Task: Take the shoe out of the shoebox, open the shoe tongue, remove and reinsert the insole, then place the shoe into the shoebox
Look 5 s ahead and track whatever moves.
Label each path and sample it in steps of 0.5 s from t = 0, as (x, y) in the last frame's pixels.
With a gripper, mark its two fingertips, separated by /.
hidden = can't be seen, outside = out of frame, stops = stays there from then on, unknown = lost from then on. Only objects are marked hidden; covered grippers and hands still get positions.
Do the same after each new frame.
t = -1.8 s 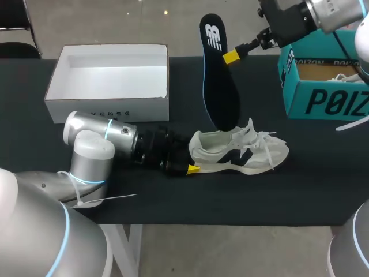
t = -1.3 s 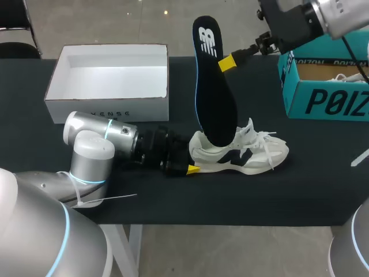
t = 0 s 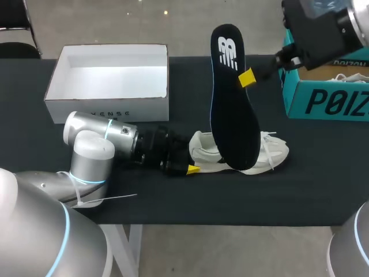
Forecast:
white sneaker: (238, 150) (238, 150) (235, 149) (231, 146) stops
robot's left gripper: (202, 149)/(199, 170) (202, 149)/(200, 170) (199, 148)/(197, 170) (191, 146)/(188, 169) (189, 142)/(186, 165) (183, 141)/(181, 164) (177, 130)/(172, 155) (183, 118)/(179, 144) (191, 108)/(186, 134) stops

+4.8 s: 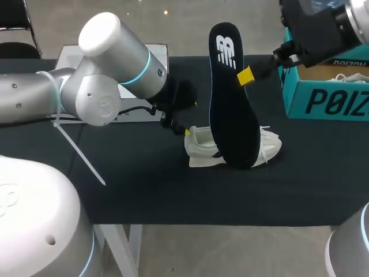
robot's left gripper: (193, 107)/(188, 133) (193, 109)/(187, 134) (183, 113)/(179, 138) (177, 111)/(174, 137) (194, 101)/(188, 126) (209, 106)/(205, 130) (214, 116)/(212, 139) (216, 132)/(215, 138) (219, 132)/(219, 133) (223, 125)/(223, 125) (227, 114)/(226, 115)

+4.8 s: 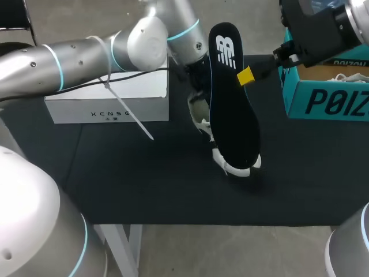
white sneaker: (225, 136) (232, 145) (234, 156) (235, 164) (237, 171) stops
robot's left gripper: (224, 115)/(223, 116) (236, 124)/(235, 125) (240, 137)/(238, 137) (244, 151)/(243, 152) (252, 152)/(244, 153) (264, 126)/(237, 135) (245, 96)/(222, 113) (230, 96)/(210, 117) (234, 89)/(216, 112) (220, 91)/(207, 115) (219, 101)/(211, 125)

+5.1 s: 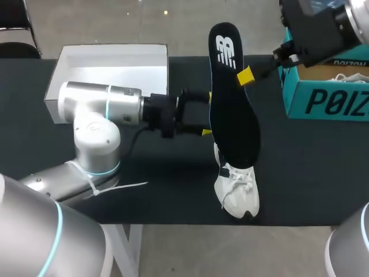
black and blue insole: (233, 100) (233, 100) (246, 107) (259, 114) (293, 136) (296, 138) (293, 125) (284, 117) (269, 114) (255, 118) (247, 120)
robot's left gripper: (221, 103)/(215, 128) (233, 102)/(230, 126) (241, 101)/(237, 125) (240, 101)/(237, 125) (240, 101)/(237, 125) (240, 101)/(237, 125) (240, 101)/(237, 125) (240, 101)/(237, 125) (240, 101)/(237, 125) (240, 101)/(237, 125) (242, 104)/(238, 126)
robot's right gripper: (240, 81)/(240, 81) (240, 81)/(240, 81) (240, 80)/(240, 80) (266, 95)/(267, 95) (307, 119)/(308, 119) (305, 122)/(305, 122) (303, 108)/(303, 108) (290, 96)/(290, 97) (272, 94)/(272, 94) (258, 100)/(258, 100) (248, 100)/(248, 100)

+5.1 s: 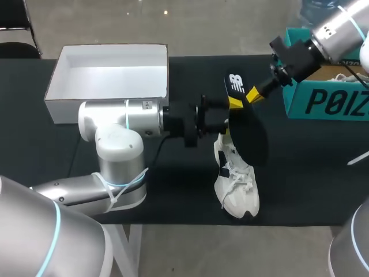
black and blue insole: (246, 120) (248, 118) (249, 118) (250, 121) (252, 122) (251, 122) (249, 123) (250, 121) (253, 116) (254, 114) (252, 110)
robot's left gripper: (242, 106)/(239, 125) (242, 116)/(242, 117) (242, 116)/(242, 117) (242, 115)/(241, 116) (244, 116)/(244, 117) (243, 115)/(243, 116) (240, 117)/(240, 118) (240, 116)/(240, 117) (244, 111)/(243, 112) (240, 108)/(240, 109) (242, 108)/(242, 109)
robot's right gripper: (248, 100)/(248, 100) (250, 98)/(250, 99) (250, 100)/(255, 103) (268, 97)/(283, 100) (287, 102)/(304, 88) (292, 92)/(311, 71) (298, 94)/(318, 71) (300, 96)/(320, 75) stops

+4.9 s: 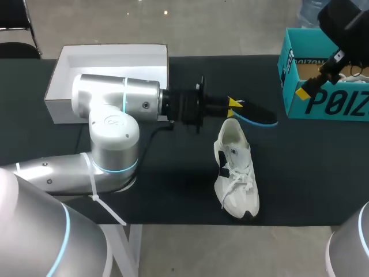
black and blue insole: (254, 114) (244, 96) (234, 85) (233, 83) (227, 77) (223, 94) (223, 101) stops
robot's left gripper: (241, 108)/(241, 110) (237, 98)/(237, 99) (228, 91)/(228, 93) (230, 92)/(230, 93) (223, 82)/(222, 82) (217, 95)/(216, 95) (217, 99)/(216, 98) stops
robot's right gripper: (300, 96)/(320, 75) (300, 96)/(320, 75) (300, 96)/(320, 75) (300, 96)/(320, 75) (300, 96)/(320, 75) (300, 96)/(320, 75) (300, 96)/(320, 75) (300, 96)/(320, 75) (300, 96)/(320, 75) (300, 98)/(319, 77) (302, 112)/(323, 92)

